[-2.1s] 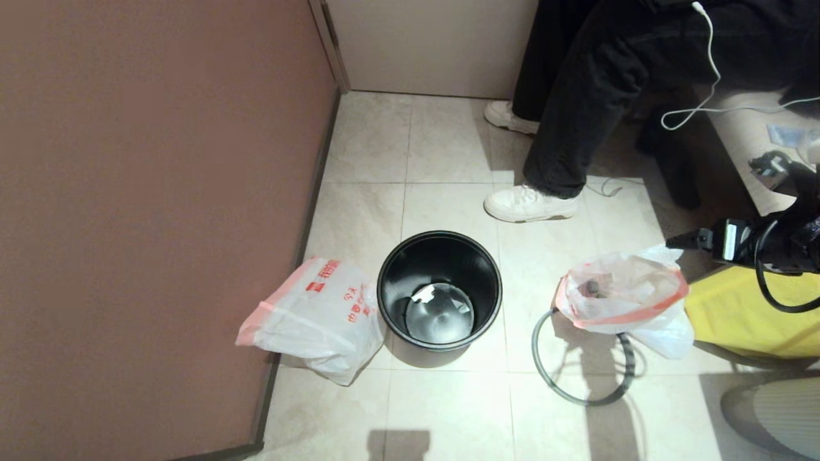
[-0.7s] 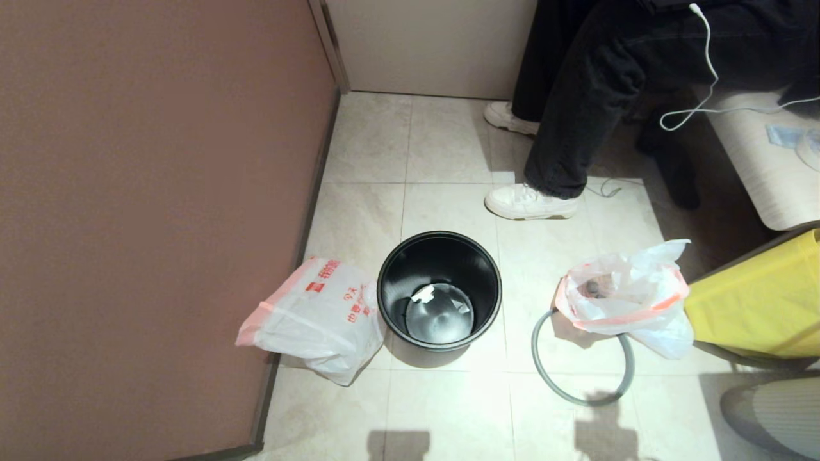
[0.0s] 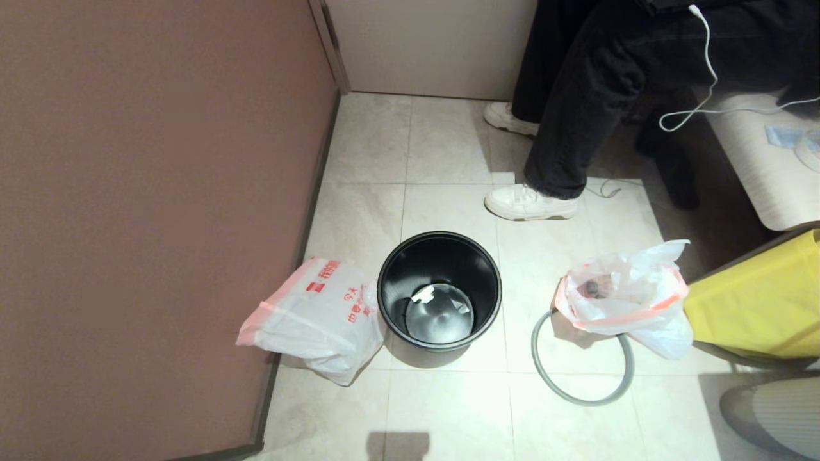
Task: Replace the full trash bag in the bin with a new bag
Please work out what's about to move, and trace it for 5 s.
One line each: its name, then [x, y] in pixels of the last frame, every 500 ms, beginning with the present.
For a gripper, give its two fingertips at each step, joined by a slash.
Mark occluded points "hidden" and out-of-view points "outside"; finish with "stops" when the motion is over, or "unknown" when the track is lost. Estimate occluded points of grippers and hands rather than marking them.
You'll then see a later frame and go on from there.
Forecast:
robot's left gripper: outside outside outside outside outside [30, 419]/[32, 420] [175, 306]/[177, 306] [247, 297]/[248, 298] [249, 298]/[250, 298] [247, 308]/[248, 308] [275, 343]/[276, 343]

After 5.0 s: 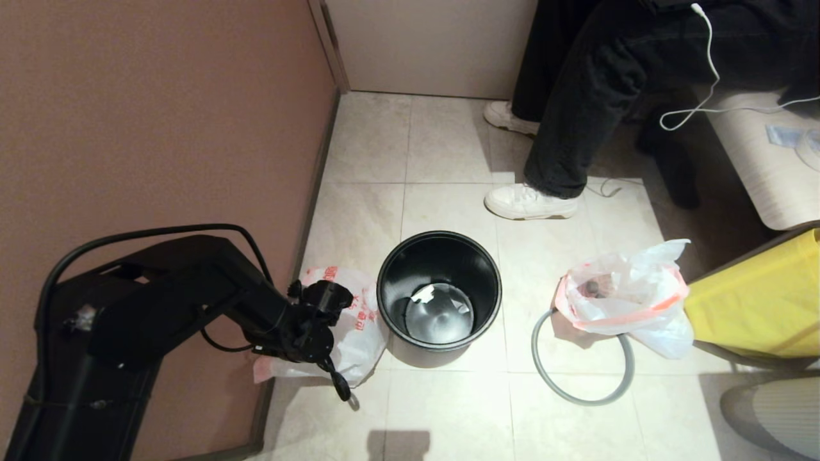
white plastic bag with red print: [325, 329] [337, 342] [338, 339] [338, 338] [339, 337] [340, 333] [341, 324] [342, 316] [342, 314] [343, 313] [349, 312]
robot's left gripper: [275, 343]/[276, 343] [338, 394]/[339, 395] [329, 413]/[330, 413] [299, 411]/[321, 407] [272, 419]/[319, 405] [282, 410]/[333, 394] [318, 361]/[366, 354] [340, 340]/[388, 335] [318, 327]/[366, 312] [325, 315]/[370, 296] [339, 324]/[382, 302]

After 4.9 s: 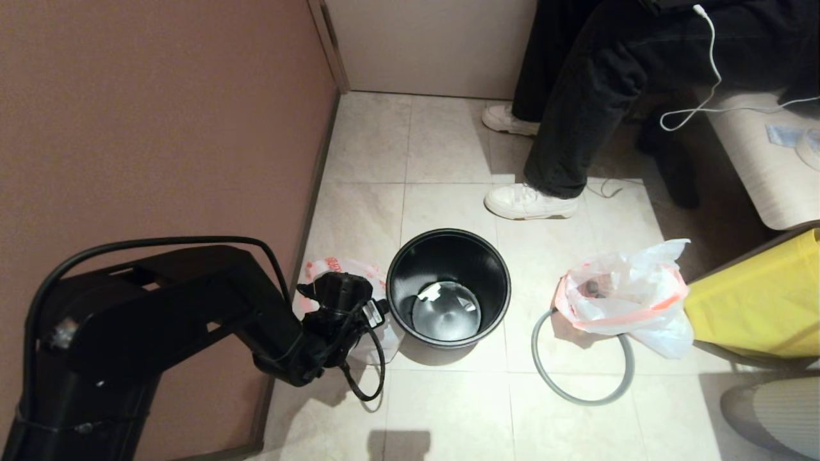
white plastic bag with red print: [348, 312] [352, 312] [352, 307] [351, 305] [350, 306] [359, 315] [371, 290] [384, 255] [396, 220] [428, 222] [433, 237]
robot's left gripper: [338, 323]/[381, 302] [353, 325]/[393, 299] [345, 307]/[384, 283] [350, 307]/[380, 289] [363, 300]/[364, 299] [355, 293]/[355, 293] [313, 255]/[314, 255] [307, 203]/[308, 203] [378, 141]/[379, 141] [397, 142]/[399, 141] [368, 179]/[369, 179]

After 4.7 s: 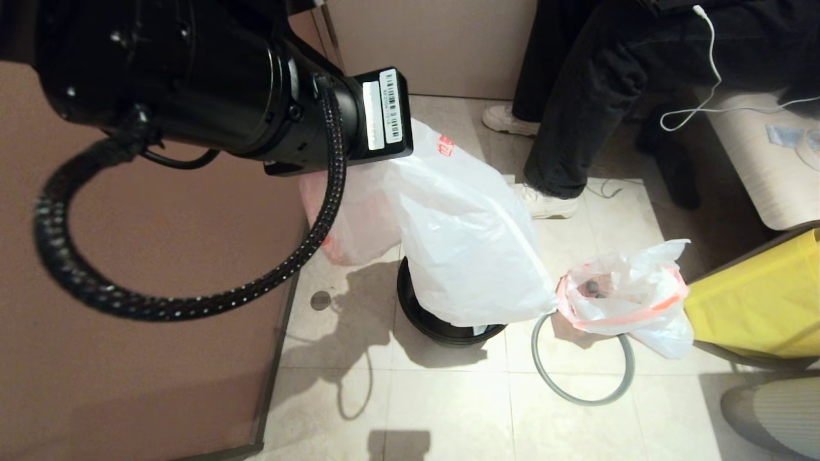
white plastic bag with red print: [438, 223] [430, 244] [431, 257] [436, 261] [437, 261] [438, 261] [439, 262] [442, 262] [441, 263] [437, 265] [433, 266]
robot's left gripper: [382, 146]/[383, 146] [370, 172]/[371, 171] [383, 184]/[384, 184] [392, 191]/[394, 191] [397, 175]/[398, 175] [405, 177]/[406, 177] [409, 181]/[410, 181] [409, 187]/[410, 187] [404, 183]/[405, 182] stops
robot's right gripper: outside outside outside outside [651, 278]/[652, 278] [541, 268]/[542, 268] [502, 277]/[503, 277] [508, 274]/[509, 274] [534, 298]/[535, 298] [490, 279]/[491, 279] [463, 270]/[464, 270]

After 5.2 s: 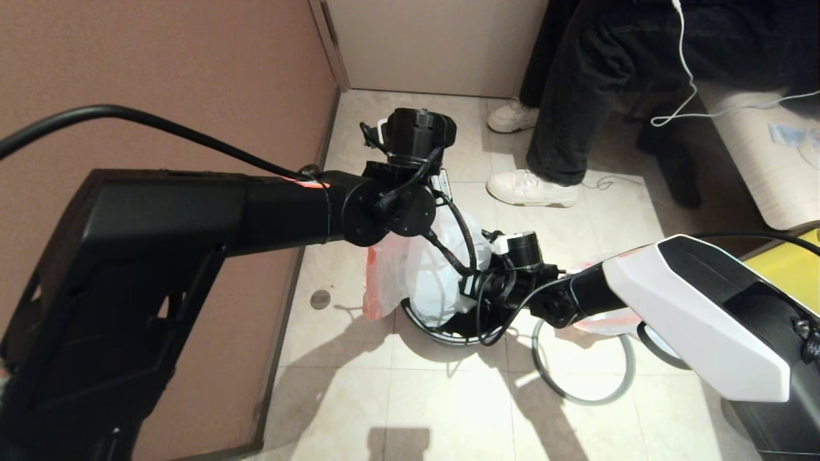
white plastic bag with red print: [432, 266] [436, 271] [439, 272] [443, 274] [454, 268] [464, 269] [466, 270] [468, 272] [468, 279] [467, 285] [463, 285]
robot's left gripper: [412, 186]/[413, 186] [417, 199]/[419, 198] [433, 200]/[435, 199] [474, 220]/[476, 220] [507, 244]/[509, 244] [545, 278]/[546, 278] [529, 275]/[561, 278] [507, 278]/[571, 283] [467, 274]/[502, 272] [405, 289]/[406, 289] [412, 274]/[414, 274]
robot's right gripper: [458, 283]/[459, 283] [487, 287]/[487, 287] [491, 272]/[492, 273] [491, 274]/[492, 275] [555, 285]/[556, 286] [608, 228]/[609, 228] [609, 219]/[609, 219] [603, 220]/[604, 220] [596, 229]/[597, 229] [581, 235]/[582, 235] [564, 259]/[565, 259]

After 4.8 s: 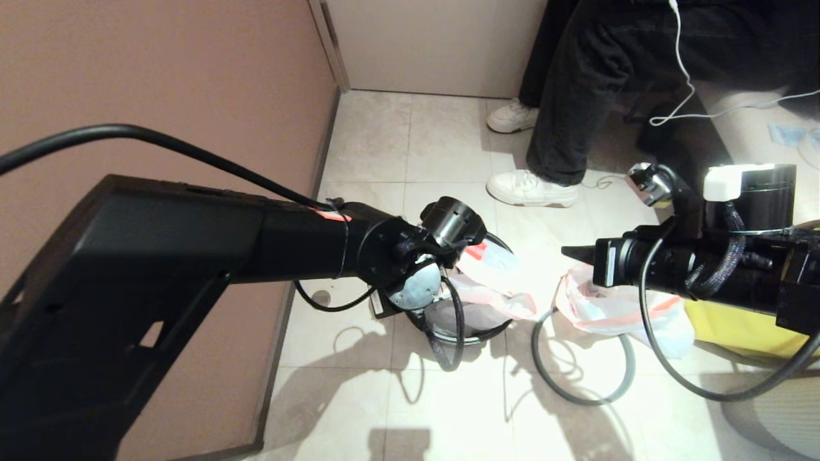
white plastic bag with red print: [466, 286] [459, 284] [463, 292] [457, 300] [456, 303] [465, 307] [463, 307] [462, 306] stops
robot's left gripper: [407, 291]/[408, 290] [429, 277]/[430, 277] [446, 317]/[447, 317] [448, 349]/[449, 349] [448, 351]/[449, 351] [409, 311]/[410, 311] [399, 323]/[400, 323] [409, 313]/[410, 313] [408, 313]/[409, 312] [406, 316]/[407, 316] [403, 326]/[404, 326]
robot's right gripper: [565, 248]/[566, 248] [562, 268]/[563, 267] [562, 299]/[563, 298] [576, 289]/[577, 288] [580, 279]/[580, 278] [584, 333]/[585, 333] [556, 369]/[557, 368] [522, 361]/[561, 358] [508, 340]/[562, 343] [526, 321]/[559, 327] [534, 328]/[535, 329]

